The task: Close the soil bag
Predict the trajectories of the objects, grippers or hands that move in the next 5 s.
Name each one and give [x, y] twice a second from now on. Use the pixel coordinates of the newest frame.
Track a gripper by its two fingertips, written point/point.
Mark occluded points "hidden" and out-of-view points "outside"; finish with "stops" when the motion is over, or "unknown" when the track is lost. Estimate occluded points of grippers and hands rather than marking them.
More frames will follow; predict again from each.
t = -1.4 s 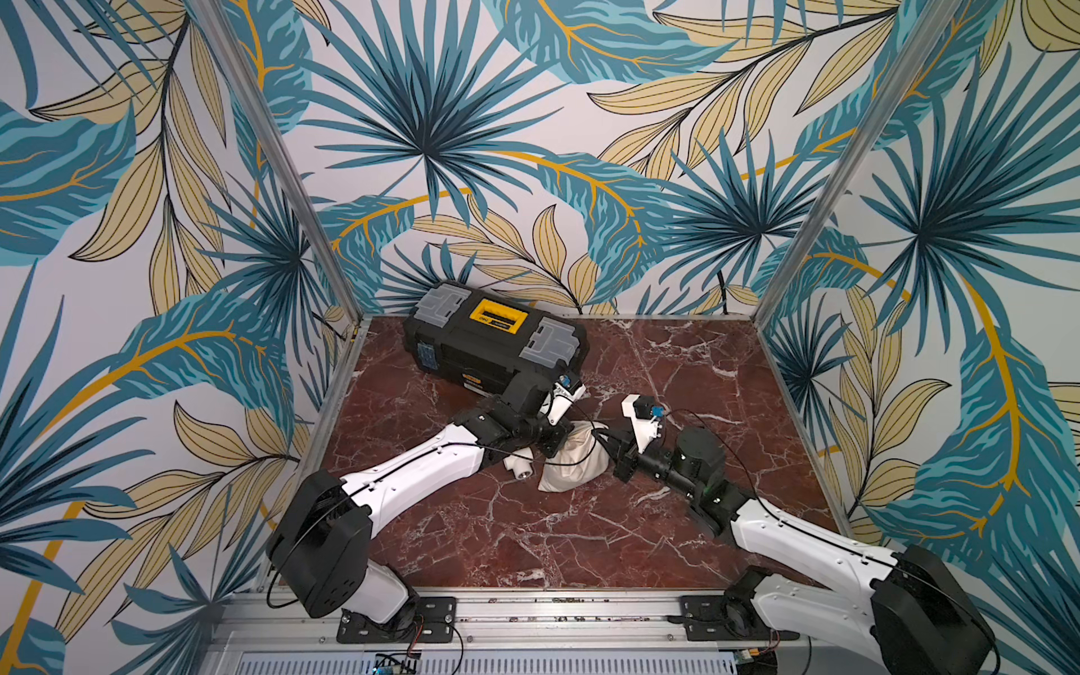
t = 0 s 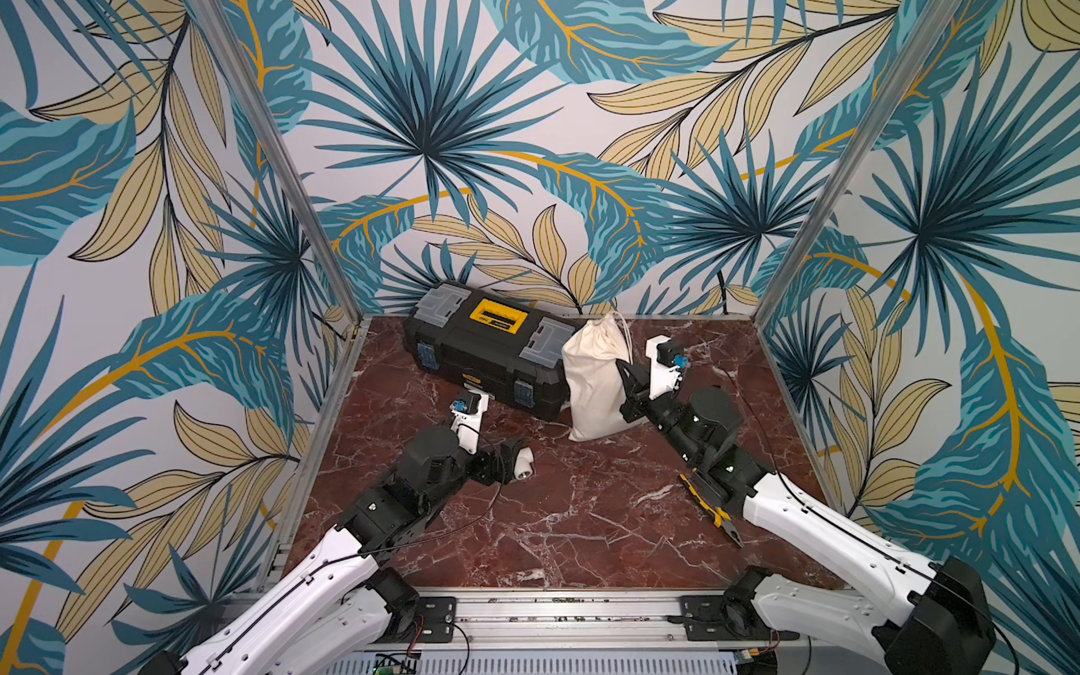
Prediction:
cream drawstring cloth bag: [601, 381] [626, 344] [643, 328] [654, 335] [655, 356] [655, 358] [654, 359] [652, 360] [650, 363] [646, 381] [638, 413]
robot's left gripper: [478, 424]/[520, 438] [465, 420]/[510, 431] [458, 424]/[502, 432] [455, 423]/[500, 430] [456, 422]/[501, 428] [460, 422]/[504, 427] [464, 421]/[507, 427] [465, 421]/[508, 428] [465, 421]/[508, 427] [466, 421]/[509, 427] [443, 413]/[488, 415]
robot's right gripper: [620, 358]/[621, 358] [670, 288]/[670, 288] [676, 288]/[676, 288] [668, 321]/[669, 321] [671, 347]/[672, 347] [674, 346]/[674, 346] [670, 349]/[671, 350] [664, 351]/[682, 358] [670, 348]/[691, 356] [676, 369]/[699, 377] [692, 378]/[723, 383]

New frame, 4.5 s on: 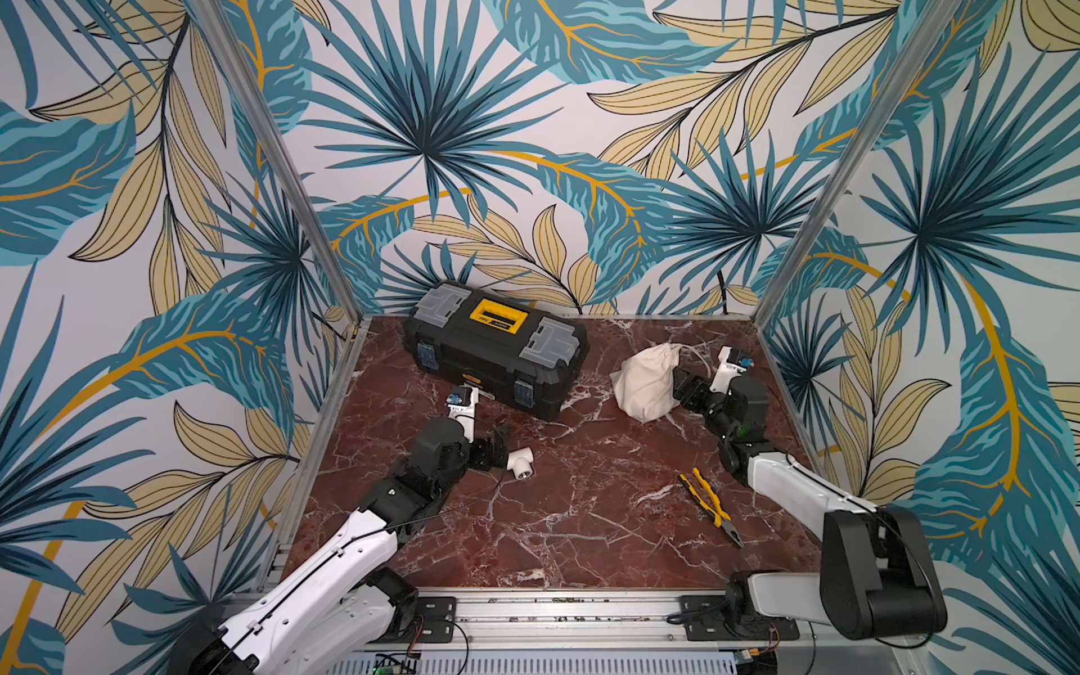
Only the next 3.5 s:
cream drawstring cloth bag: [646, 381] [638, 413] stops
robot's left gripper: [466, 421]/[509, 427] [443, 413]/[488, 415] [411, 399]/[456, 396] [403, 396]/[445, 392] [406, 412]/[447, 414] [421, 403]/[459, 410] [416, 407]/[456, 412] [416, 398]/[456, 402]
robot's right gripper: [676, 369]/[699, 377] [692, 378]/[723, 383] [702, 381]/[740, 385] [707, 385]/[746, 389] [702, 387]/[741, 389] [699, 392]/[737, 392] [700, 403]/[741, 404] [703, 400]/[745, 403]

